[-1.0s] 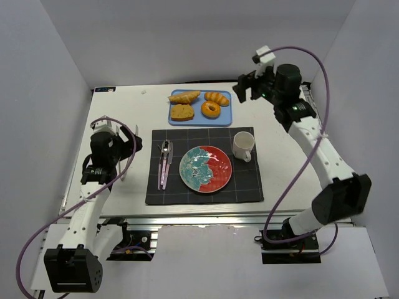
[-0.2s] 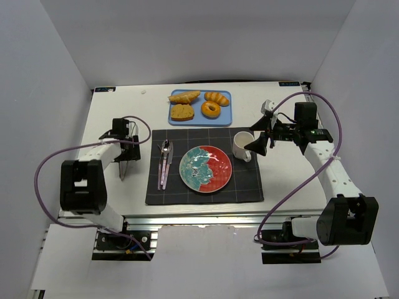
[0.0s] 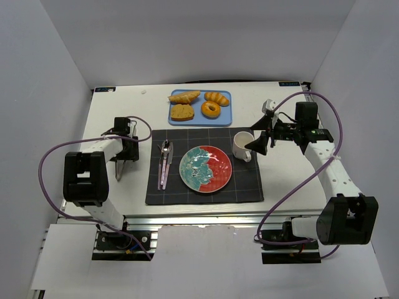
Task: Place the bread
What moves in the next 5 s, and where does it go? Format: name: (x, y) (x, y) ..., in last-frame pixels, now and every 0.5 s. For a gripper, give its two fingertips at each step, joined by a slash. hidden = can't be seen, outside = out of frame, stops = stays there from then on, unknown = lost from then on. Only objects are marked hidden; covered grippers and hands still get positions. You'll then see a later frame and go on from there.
metal tongs: (125, 151) (124, 151) (121, 151) (121, 149) (125, 147) (164, 123) (182, 121) (189, 122) (190, 121) (193, 121) (191, 127)
robot's left gripper: (118, 160)/(133, 160) (112, 153)/(128, 152) (110, 159)/(125, 158) (116, 158)/(127, 156) (129, 154)/(131, 153) (166, 131)/(170, 128) (183, 127)/(188, 124) (187, 129)/(193, 125) (189, 126)/(195, 122) (192, 128)/(196, 125) (194, 129)/(197, 127)
robot's right gripper: (244, 145)/(250, 128) (245, 145)/(250, 130) (247, 144)/(253, 129) (250, 141)/(257, 126) (253, 140)/(260, 125) stops

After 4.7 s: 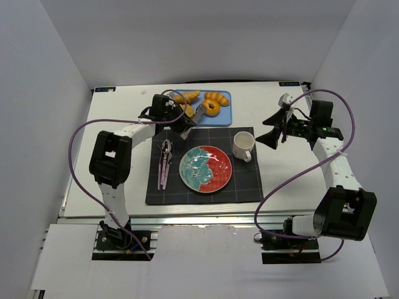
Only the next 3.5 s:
metal tongs: (194, 121) (189, 130) (183, 149) (178, 172) (177, 165) (155, 147) (139, 141) (133, 144)
orange bagel: (211, 108) (213, 114) (212, 132) (208, 158) stops
robot's left gripper: (193, 127)/(196, 125) (193, 131)/(196, 129) (180, 161)/(182, 160) (175, 180)/(179, 179) (172, 172)/(178, 171) (154, 150)/(155, 150) (129, 146)/(130, 146) (128, 151)/(142, 151)

